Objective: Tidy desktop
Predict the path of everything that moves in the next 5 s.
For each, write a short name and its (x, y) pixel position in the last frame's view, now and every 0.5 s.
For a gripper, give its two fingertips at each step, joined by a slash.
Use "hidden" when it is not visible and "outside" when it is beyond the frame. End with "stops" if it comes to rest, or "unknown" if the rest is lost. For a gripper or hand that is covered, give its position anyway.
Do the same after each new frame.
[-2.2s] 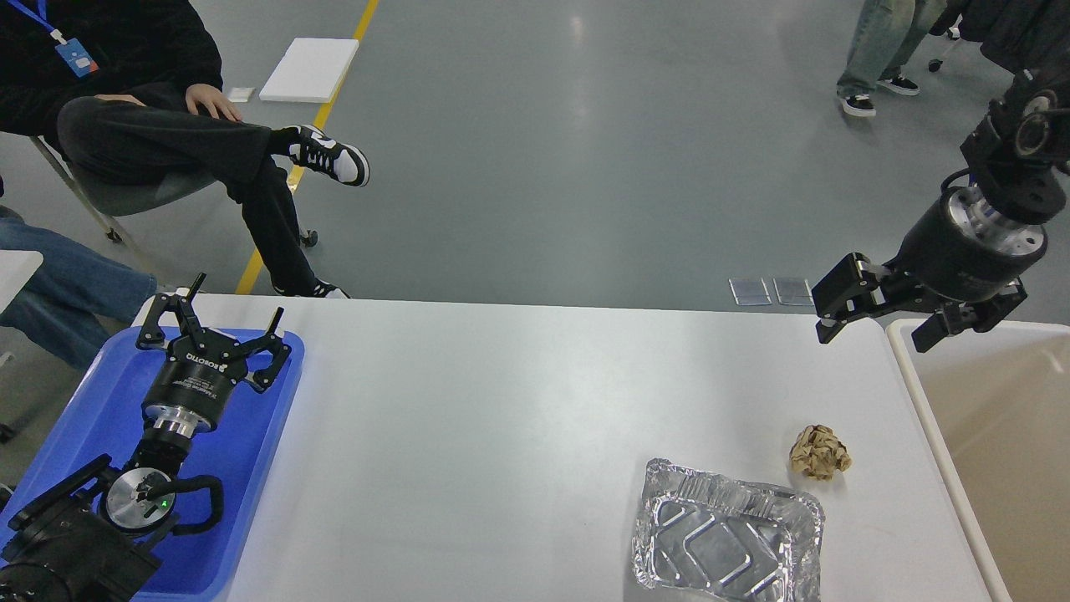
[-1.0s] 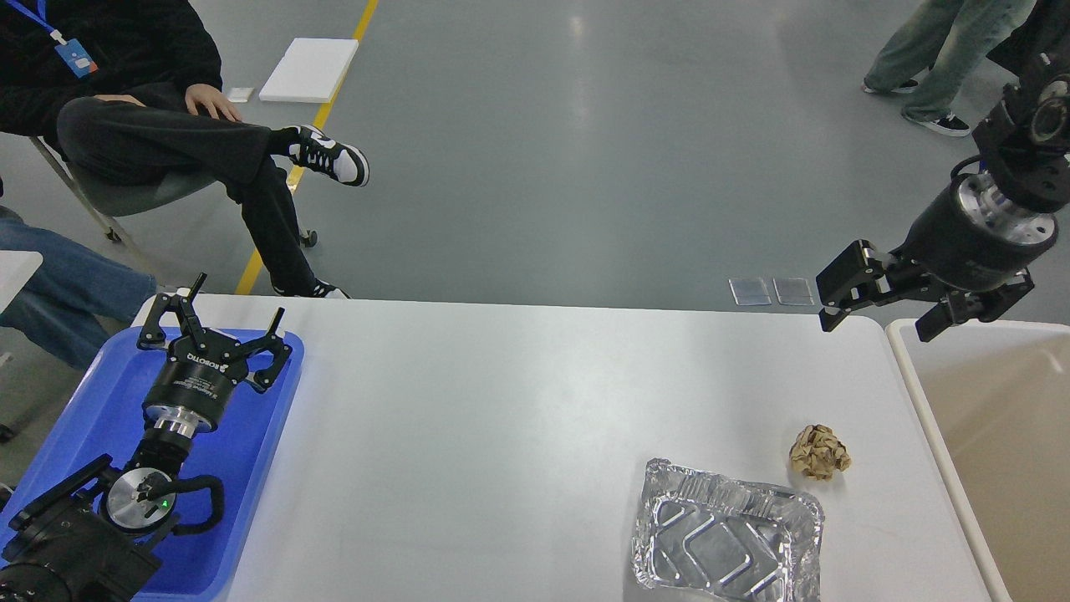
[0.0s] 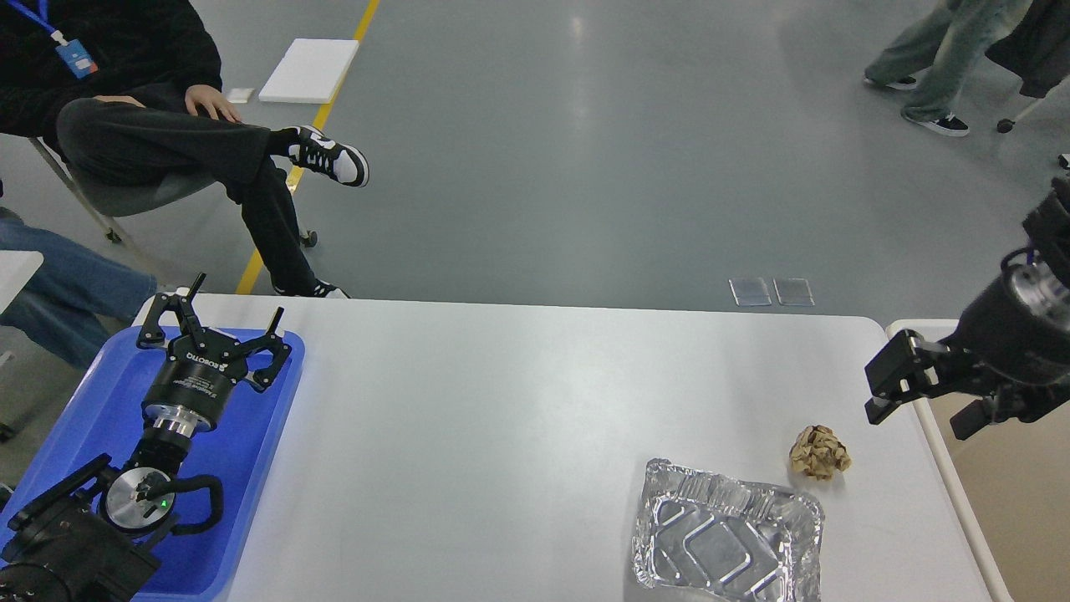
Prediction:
aluminum foil tray: (727, 537) (727, 537) (727, 537) (727, 537) (727, 537) (729, 537) (729, 536) (732, 514) (749, 452) (772, 374) (804, 334)
robot's right gripper: (849, 383)/(924, 398) (850, 475)/(920, 493) (814, 510)/(879, 533) (767, 532)/(828, 555) (775, 532)/(829, 554) (797, 541)/(801, 542) (797, 576)/(797, 576) (792, 561)/(792, 561) (814, 491)/(814, 491) (848, 397)/(848, 397) (874, 358)/(874, 358)

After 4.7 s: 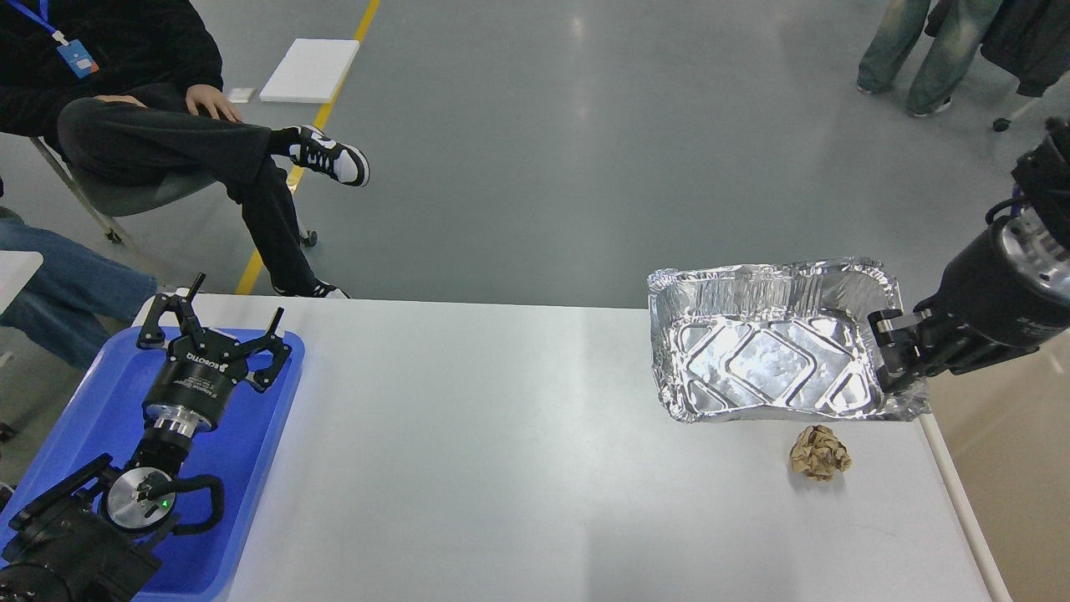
aluminum foil tray: (782, 343) (824, 326) (900, 308) (980, 325) (1060, 342) (1068, 388) (1068, 422) (1068, 437) hidden hidden hidden
robot's right gripper: (863, 370)/(863, 370) (890, 355)/(890, 355) (986, 339)/(986, 339) outside outside outside outside outside outside outside (1008, 376)/(1067, 434)

